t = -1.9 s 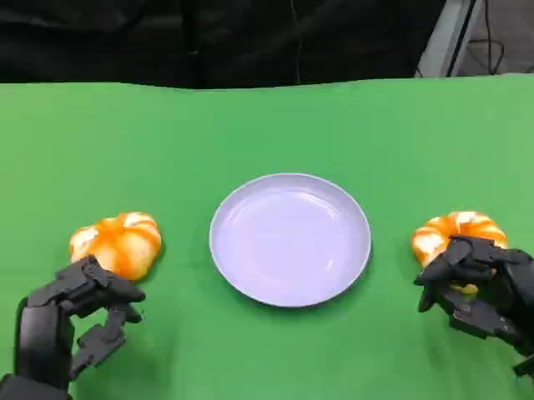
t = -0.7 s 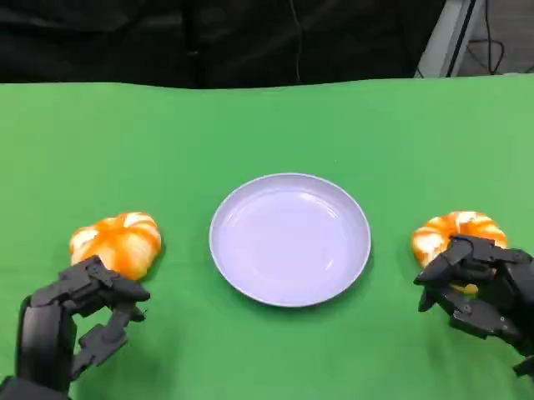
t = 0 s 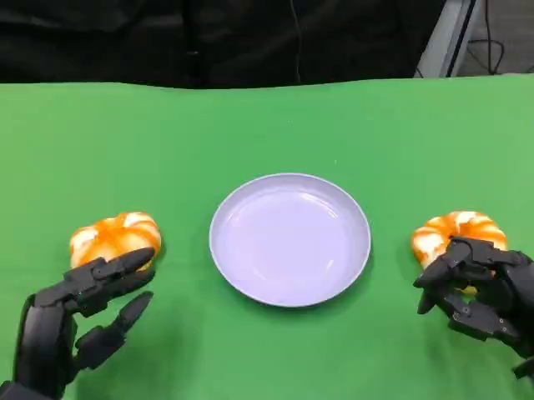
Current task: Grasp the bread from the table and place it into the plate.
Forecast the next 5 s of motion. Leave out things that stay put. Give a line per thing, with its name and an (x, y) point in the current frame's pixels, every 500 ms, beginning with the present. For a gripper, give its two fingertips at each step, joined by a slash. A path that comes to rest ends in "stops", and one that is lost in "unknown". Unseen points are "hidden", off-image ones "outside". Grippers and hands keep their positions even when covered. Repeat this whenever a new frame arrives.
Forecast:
left gripper: (151, 293)/(153, 251) (162, 306)/(141, 219) (160, 307)/(137, 214) (157, 303)/(135, 211) (156, 291)/(139, 204) (151, 284)/(138, 200) (145, 281)/(133, 201) (142, 280)/(130, 203) (146, 280)/(135, 206) (152, 281)/(142, 208) (153, 281)/(144, 211)

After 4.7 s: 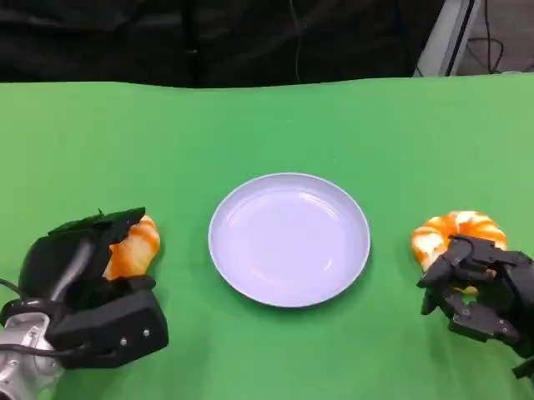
orange and white bread bun: (116, 249) (116, 249) (115, 249) (115, 249) (115, 248) (110, 242) (119, 229) (132, 213) (164, 201) (197, 188) (220, 186)
left gripper: (154, 282)/(144, 209) (151, 281)/(144, 212) (148, 281)/(144, 215) (145, 280)/(144, 217) (138, 275)/(147, 234) (137, 271)/(142, 234) (146, 260)/(151, 223) (158, 247)/(163, 211) (189, 237)/(196, 202) (220, 227)/(229, 193) (242, 225)/(252, 197)

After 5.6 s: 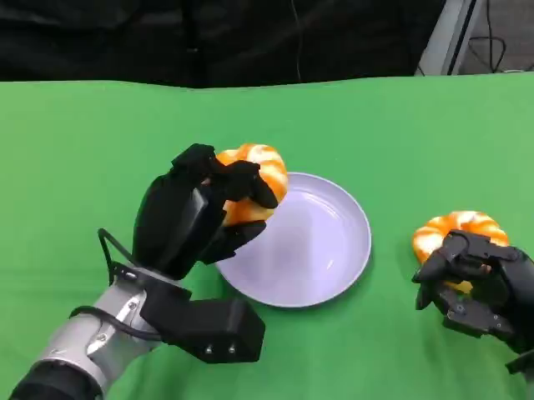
orange and white bread bun: (245, 185) (256, 194) (268, 205) (276, 214) (282, 220) (284, 225) (278, 232) (276, 246) (278, 259) stops
left gripper: (265, 224)/(276, 205) (274, 232)/(286, 214) (285, 242)/(297, 224) (292, 250)/(306, 230) (295, 255)/(313, 228) (293, 259)/(315, 217) (291, 264)/(310, 211) (293, 268)/(306, 203) (294, 262)/(303, 191) (296, 241)/(302, 166) (290, 240)/(295, 161)

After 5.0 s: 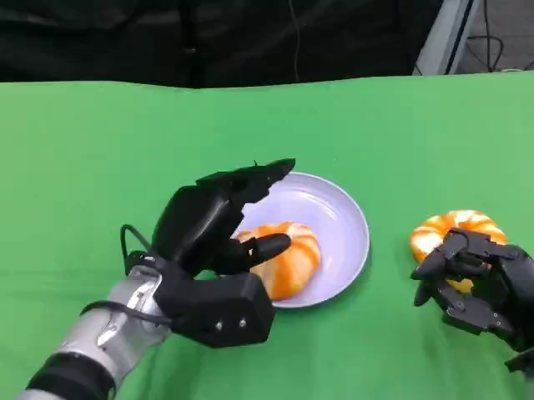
left gripper: (290, 240)/(295, 161) (257, 248)/(252, 166) (250, 239)/(242, 157) (243, 230)/(233, 148) (226, 233)/(208, 148) (207, 236)/(184, 152) (189, 245)/(166, 162) (171, 254)/(147, 173) (153, 262)/(129, 183) (148, 272)/(128, 202) (143, 282)/(126, 221)

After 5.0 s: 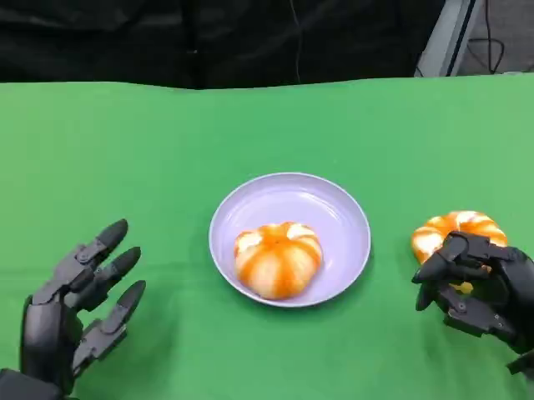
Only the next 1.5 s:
left gripper: (143, 282)/(126, 221) (138, 288)/(137, 244) (132, 295)/(148, 266) (127, 302)/(159, 289)

